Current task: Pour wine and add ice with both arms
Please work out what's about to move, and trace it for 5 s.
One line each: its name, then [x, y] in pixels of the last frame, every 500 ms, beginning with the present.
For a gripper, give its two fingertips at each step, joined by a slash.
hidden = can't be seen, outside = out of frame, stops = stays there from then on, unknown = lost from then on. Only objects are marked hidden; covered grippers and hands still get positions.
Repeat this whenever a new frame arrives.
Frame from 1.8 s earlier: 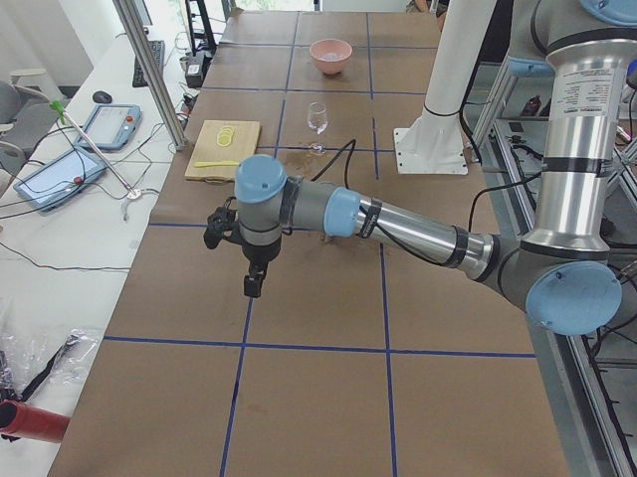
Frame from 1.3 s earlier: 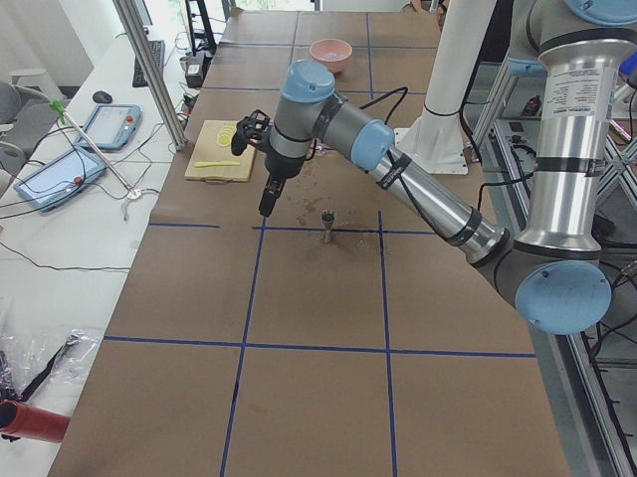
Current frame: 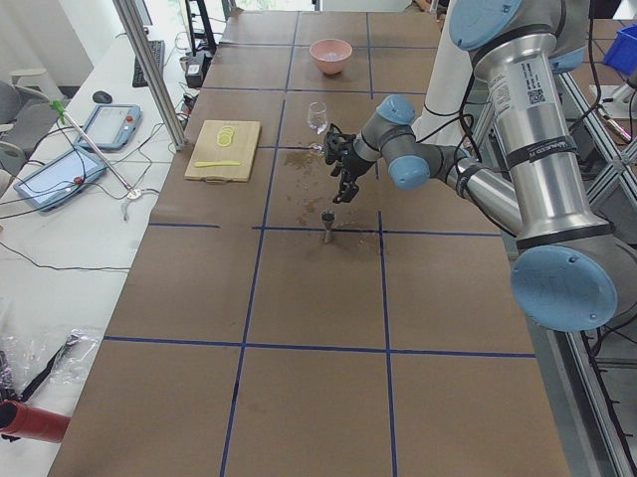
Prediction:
robot's left gripper: [335, 202]/[333, 178] [352, 214]/[347, 191] [359, 215]/[355, 193] [353, 223]/[350, 203] [348, 230]/[346, 210] [345, 237]/[342, 217] [336, 237]/[333, 217] [331, 235]/[328, 215] [328, 235]/[325, 217] [324, 235]/[321, 219] [323, 235]/[321, 221]
robot's right gripper: [314, 6]/outside [313, 6]/outside [312, 6]/outside [309, 6]/outside [308, 10]/[311, 4] [308, 13]/[312, 7] stops

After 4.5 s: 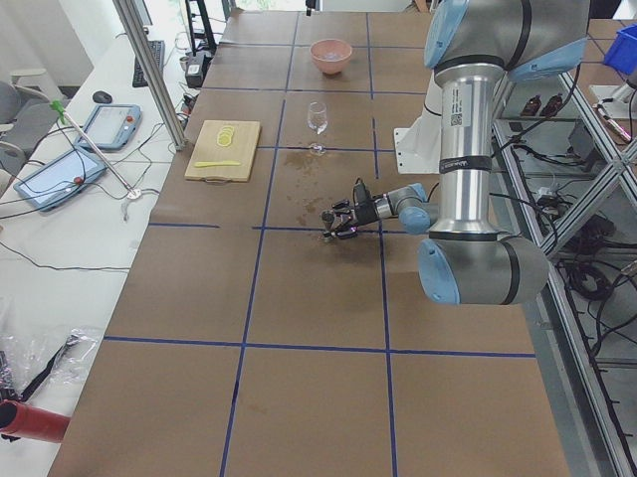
steel jigger: [327, 226] [327, 226] [327, 226] [327, 226] [322, 211] [316, 195] [310, 179] [305, 162] [301, 144] [301, 127] [302, 115]
robot's left gripper: [324, 235]/[321, 219] [323, 235]/[321, 221] [322, 235]/[320, 223] [321, 233]/[320, 225] [320, 222]/[319, 217] [315, 208]/[314, 203] [303, 187]/[303, 182] [295, 168]/[295, 162] [292, 151]/[292, 146] [292, 133]/[293, 129] [295, 119]/[296, 115]

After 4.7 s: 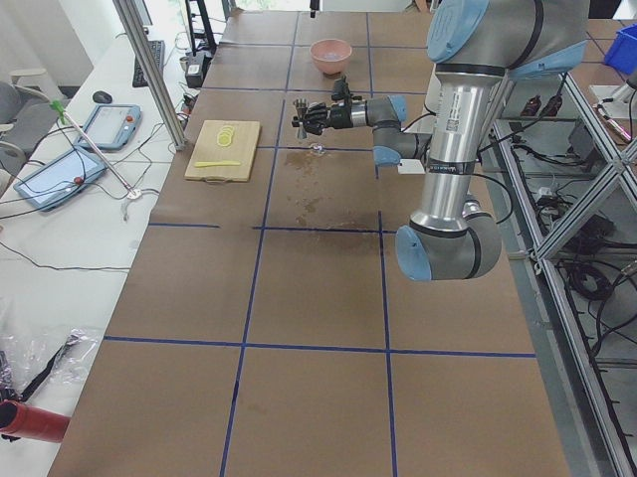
steel jigger: [301, 118] [304, 112] [306, 109] [308, 108] [310, 108] [311, 110] [312, 111] [311, 110] stops
robot's left gripper: [293, 125]/[294, 121] [297, 117]/[299, 114] [300, 112]/[302, 109] [300, 110]/[302, 108] [304, 112]/[306, 110] [305, 114]/[307, 113] [304, 115]/[307, 116] [302, 112]/[305, 114] stops
robot's right gripper: [313, 20]/[317, 13] [318, 25]/[321, 17] [323, 31]/[325, 23] [327, 37]/[328, 28] stops

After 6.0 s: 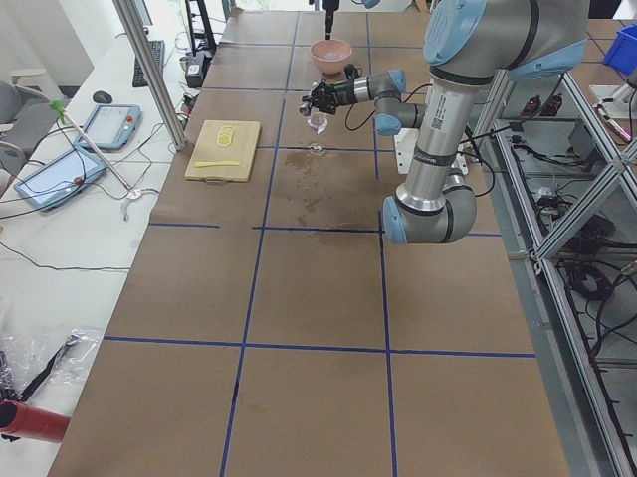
steel jigger: [312, 104] [311, 104] [311, 103] [311, 102] [311, 101] [310, 113] [310, 128] [311, 142] [312, 156] [311, 167] [310, 174]
robot's left gripper: [303, 101]/[305, 106] [303, 102]/[305, 107] [303, 99]/[305, 103] [303, 101]/[305, 105] [303, 102]/[305, 104] [301, 112]/[303, 112] [301, 130]/[303, 129] [303, 145]/[305, 143] [303, 157]/[305, 155] [301, 170]/[304, 168] [301, 176]/[303, 173]
robot's right gripper: [328, 41]/[329, 32] [328, 41]/[329, 32] [328, 41]/[329, 32] [328, 41]/[329, 32] [328, 41]/[329, 32] [328, 41]/[329, 32] [328, 41]/[328, 32] [328, 43]/[329, 34] [330, 50]/[330, 39] [331, 54]/[331, 43] [332, 58]/[331, 47]

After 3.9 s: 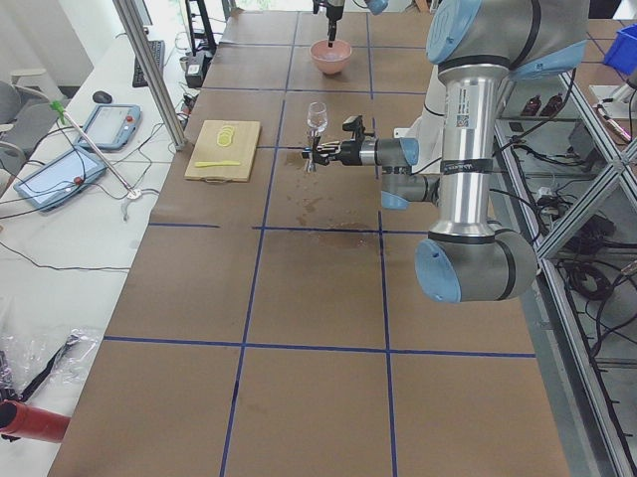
steel jigger: [313, 154] [311, 165] [310, 173] [310, 177] [310, 180] [310, 180] [310, 180] [309, 185] [309, 198] [311, 210] [315, 218]
clear ice cube: hidden hidden hidden hidden [329, 58] [329, 58] [329, 56] [329, 51] [329, 45] [328, 40] [327, 37]
robot's left gripper: [303, 155]/[305, 153] [302, 169]/[304, 166] [301, 175]/[303, 173] [300, 178]/[302, 175] [300, 181]/[303, 179] [300, 181]/[303, 179] [300, 181]/[303, 179] [300, 185]/[303, 182] [300, 205]/[302, 201] [301, 220]/[303, 215] [309, 222]/[310, 217]
robot's right gripper: [330, 49]/[330, 38] [331, 53]/[330, 42] [332, 57]/[331, 46] [330, 60]/[329, 50] [329, 61]/[328, 52] [329, 60]/[329, 54] [329, 58]/[329, 55] [330, 53]/[329, 50] [330, 46]/[329, 44] [329, 42]/[328, 40] [327, 38]/[326, 37]

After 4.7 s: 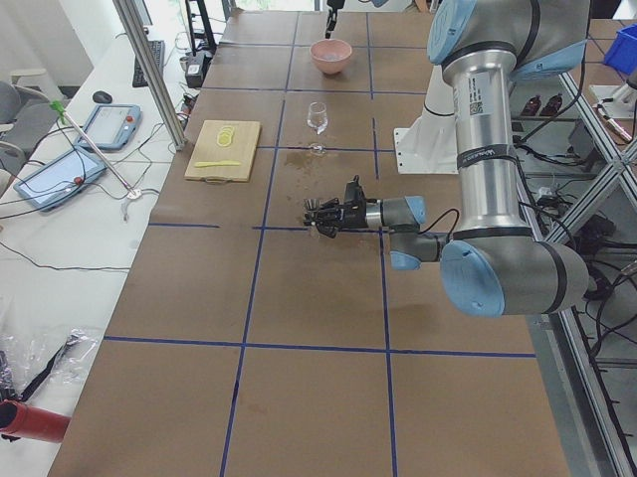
steel jigger: [313, 217] [317, 219] [322, 221] [326, 222] stops
robot's left gripper: [304, 222]/[305, 217] [312, 223]/[313, 218] [317, 224]/[318, 219] [319, 225]/[320, 220] [319, 226]/[320, 221] [320, 226]/[321, 221] [321, 225]/[322, 221] [321, 228]/[322, 219] [322, 230]/[325, 216] [325, 232]/[331, 213] [328, 237]/[335, 217]

